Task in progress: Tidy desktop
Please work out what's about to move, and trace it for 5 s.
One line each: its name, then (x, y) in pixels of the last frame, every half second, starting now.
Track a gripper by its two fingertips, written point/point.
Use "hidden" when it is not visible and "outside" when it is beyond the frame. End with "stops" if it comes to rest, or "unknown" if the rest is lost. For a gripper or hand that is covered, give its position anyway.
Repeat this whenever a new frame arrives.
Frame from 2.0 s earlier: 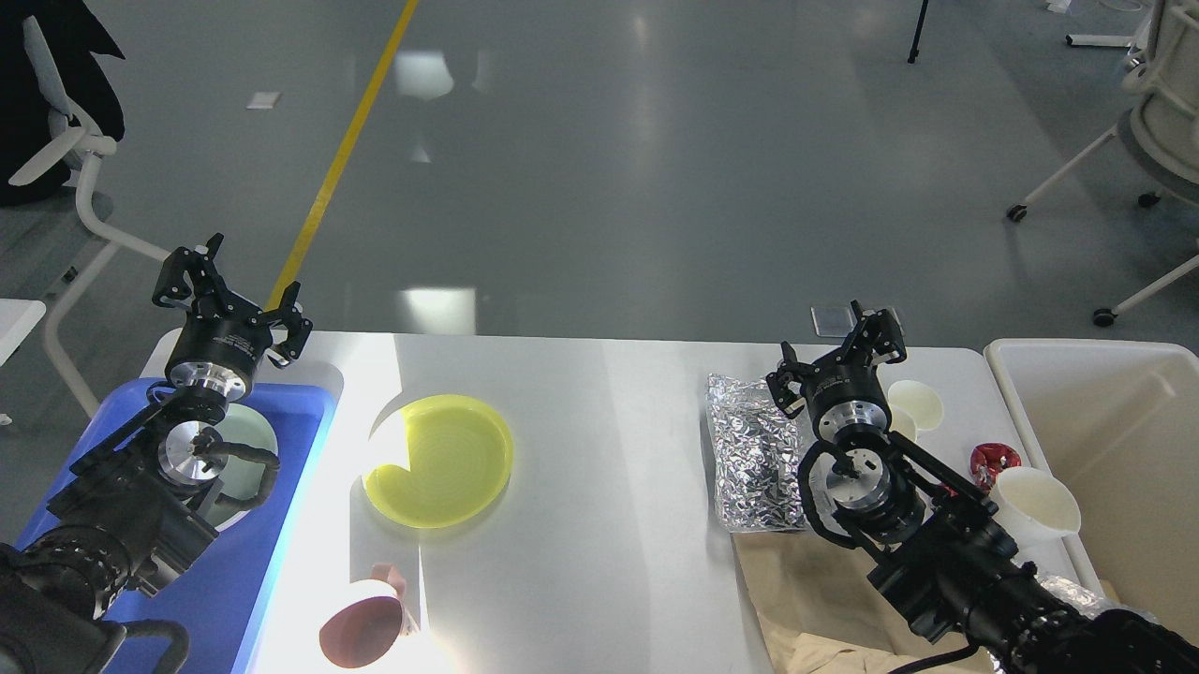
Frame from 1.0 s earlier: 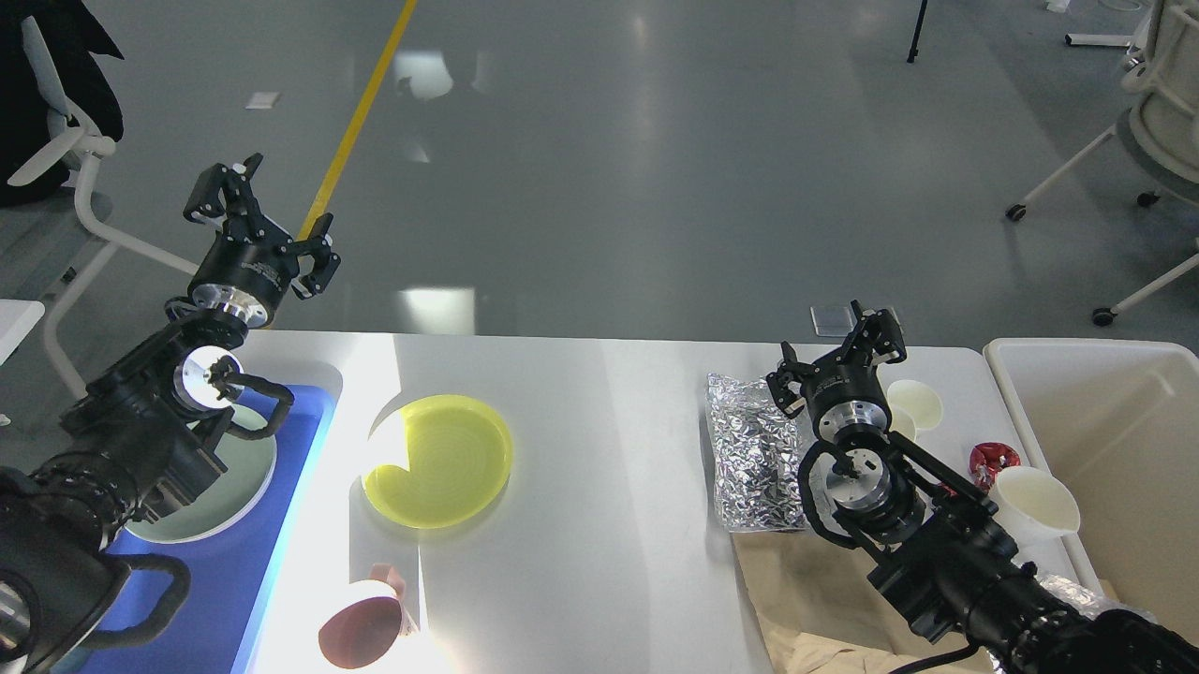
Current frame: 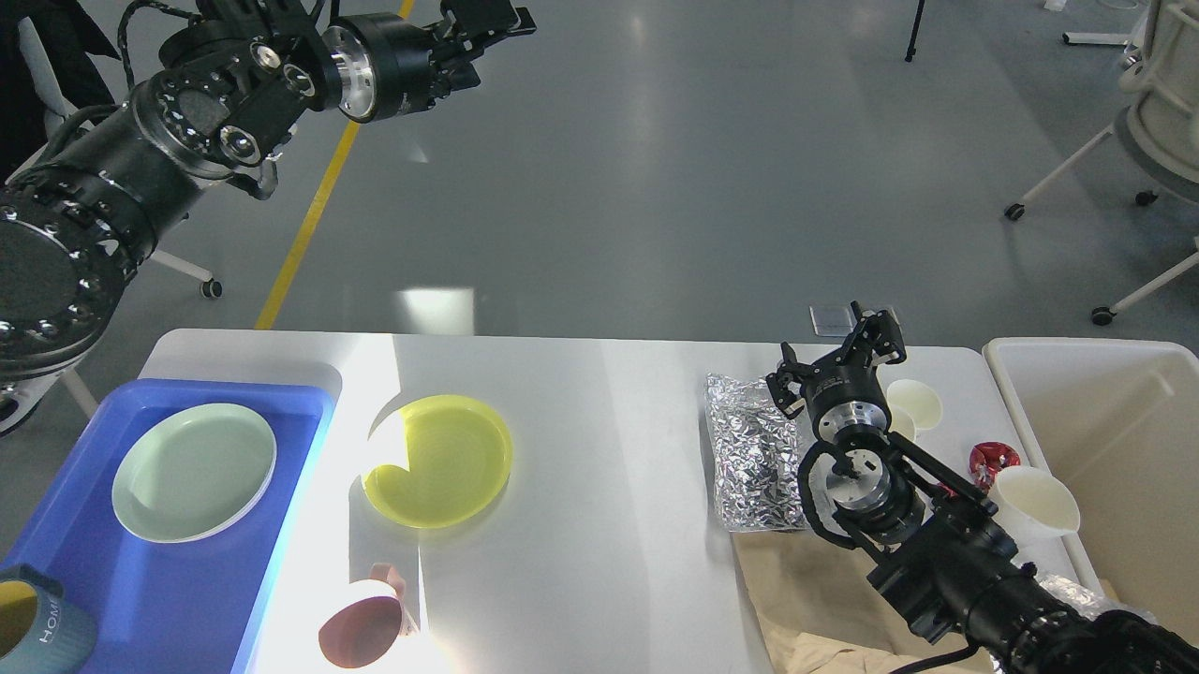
robot's left gripper: (532, 20)/(478, 67) (609, 270)/(538, 284) (617, 313)/(544, 317) (585, 342)/(512, 342) (580, 376)/(508, 377) (560, 463)/(485, 463) (433, 609)/(352, 598) (336, 614)/(254, 594) (342, 641)/(266, 620) (364, 633)/(301, 618) (362, 649)/(338, 644)

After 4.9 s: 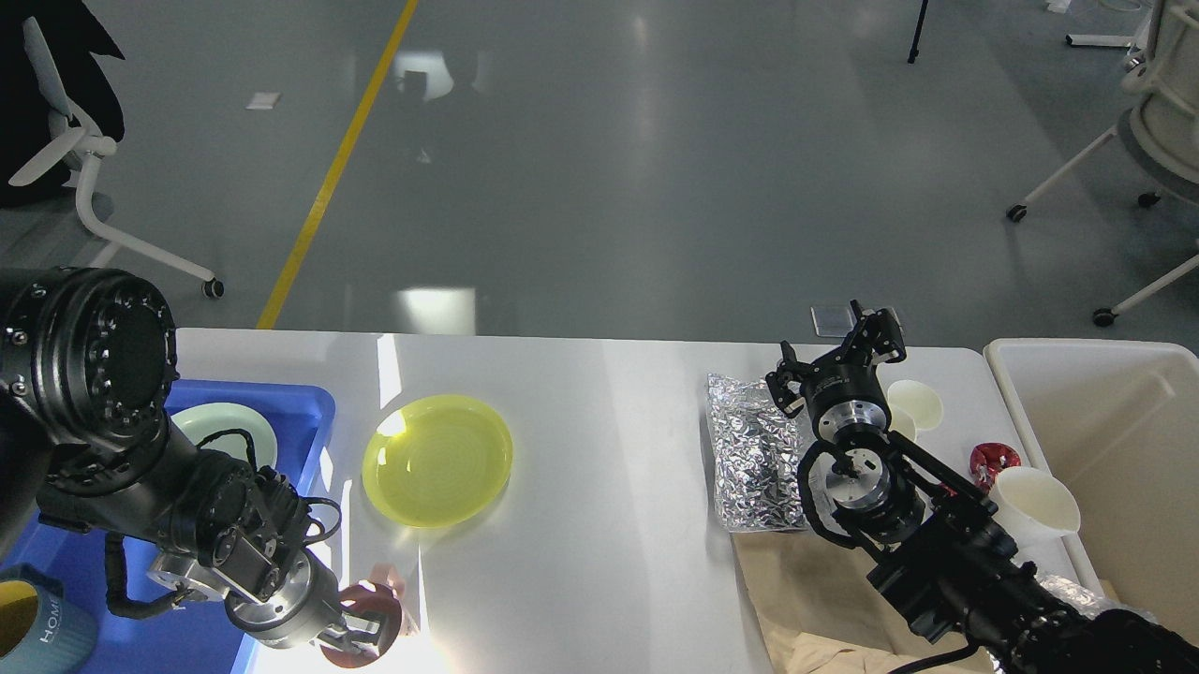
pink mug: (369, 623) (367, 627) (365, 575) (335, 453) (256, 504) (196, 579) (180, 598) (163, 617) stops
robot's left gripper: (363, 648)/(333, 641) (340, 643)/(340, 643) (333, 590)/(333, 590) (291, 439)/(291, 439) (225, 514)/(225, 514) (143, 614)/(143, 614) (110, 626)/(110, 626) (160, 618)/(98, 614) (141, 620)/(41, 617) (260, 427)/(161, 428) (362, 424)/(280, 443)

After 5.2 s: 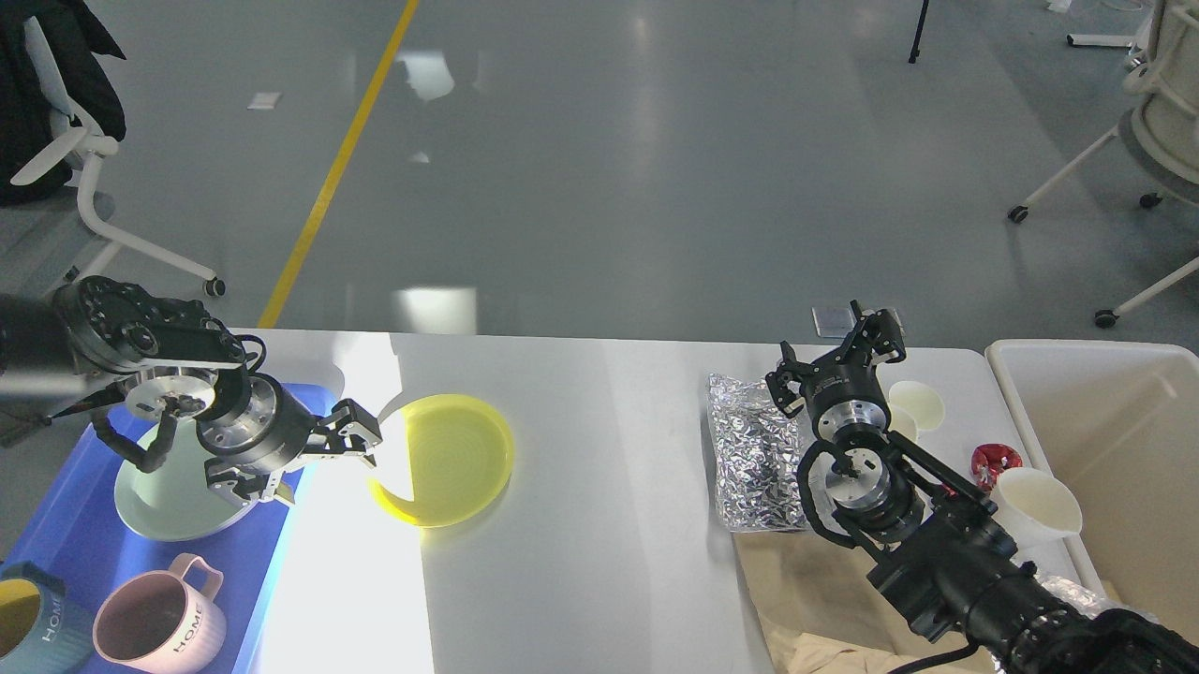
yellow plate: (438, 461) (438, 461) (438, 461) (438, 461) (440, 462) (447, 469) (459, 448) (413, 370) (272, 325) (142, 431) (150, 438)
robot's left gripper: (364, 459)/(289, 492) (382, 489)/(318, 529) (394, 493)/(345, 528) (396, 499)/(369, 520) (386, 506)/(376, 513) (384, 516)/(384, 516) (400, 505)/(400, 505) (311, 360)/(311, 360) (153, 336)/(153, 336) (6, 464)/(6, 464) (59, 476)/(59, 476)

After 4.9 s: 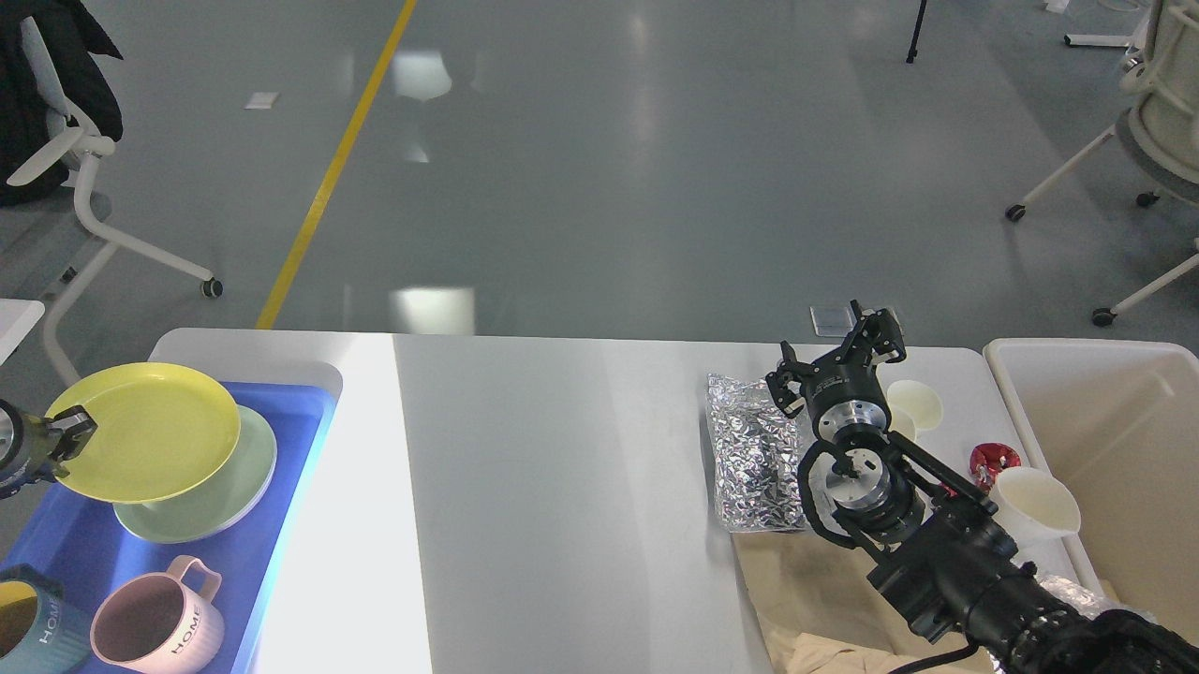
yellow plate: (142, 433) (172, 456) (181, 462) (193, 468) stops
robot's left gripper: (46, 472)/(46, 472) (80, 495)/(80, 495) (100, 480)/(60, 504) (145, 405)/(74, 458) (175, 291)/(120, 351) (187, 251)/(205, 327) (183, 211)/(243, 272) (266, 227)/(337, 267) (331, 268)/(395, 308) stops

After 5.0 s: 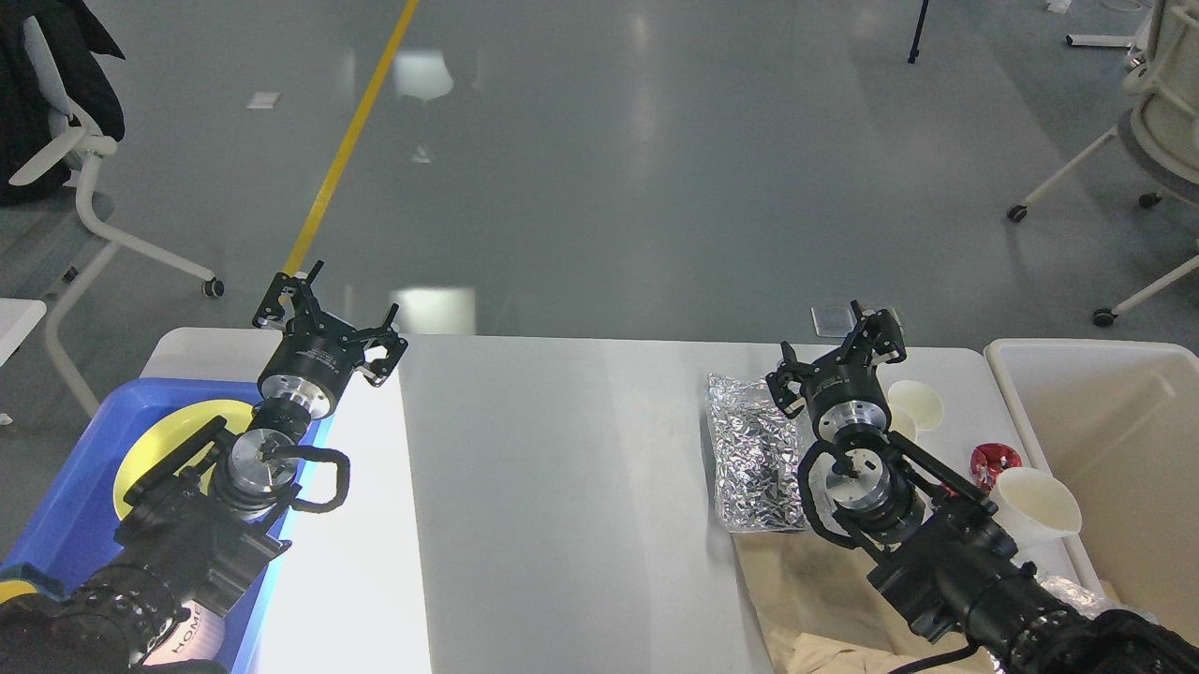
robot's right gripper: (848, 300)/(785, 338) (851, 290)/(788, 329) (921, 126)/(874, 192) (903, 203)/(931, 261) (872, 300)/(919, 356) (862, 430)/(950, 473) (867, 445)/(959, 485) (832, 435)/(922, 475) (839, 502)/(922, 568) (898, 525)/(954, 613) (923, 618)/outside

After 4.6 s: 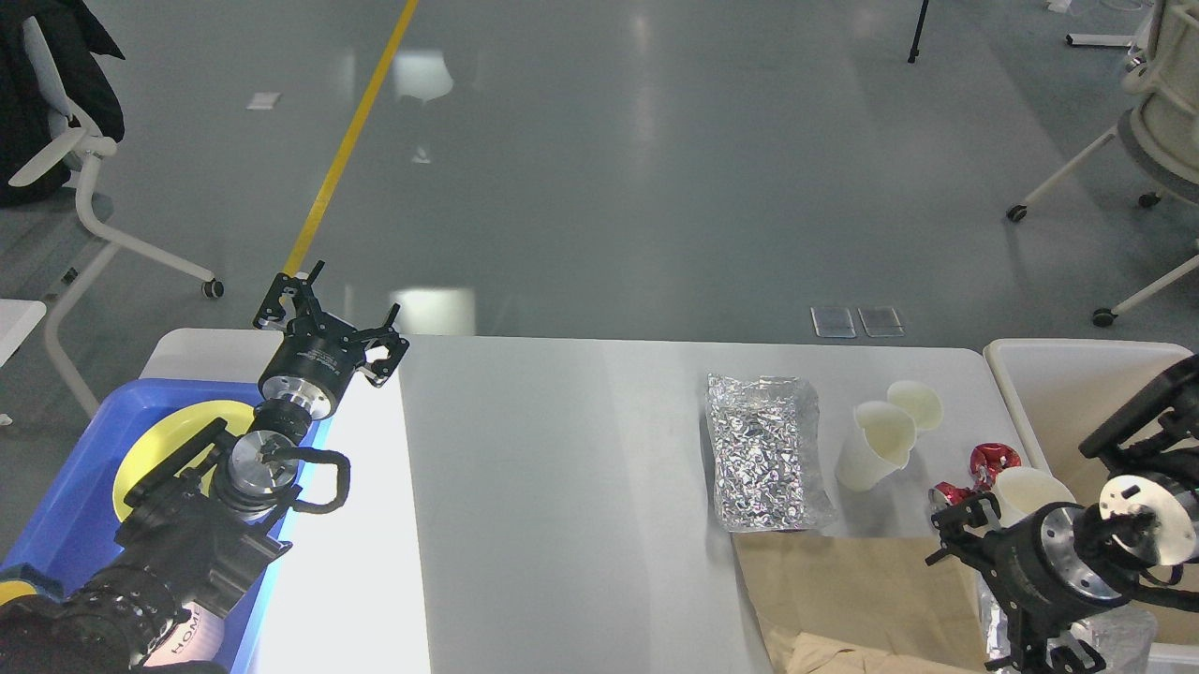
brown paper bag: (864, 614) (860, 614) (856, 614) (846, 612) (864, 601) (904, 535) (900, 443) (871, 407) (1023, 427) (1175, 447) (1155, 482)
dented white paper cup: (875, 446) (875, 446) (875, 446) (875, 446) (875, 446) (860, 432) (845, 417) hidden hidden (867, 416) (867, 416)
robot's right gripper: (931, 565)/(986, 657) (901, 632)/outside (854, 653)/outside (833, 637)/(833, 637) (857, 634)/(857, 634) (930, 525)/(930, 525) (981, 436)/(981, 436) (887, 386)/(887, 386) (1082, 318)/(1082, 318) outside (1197, 425)/outside

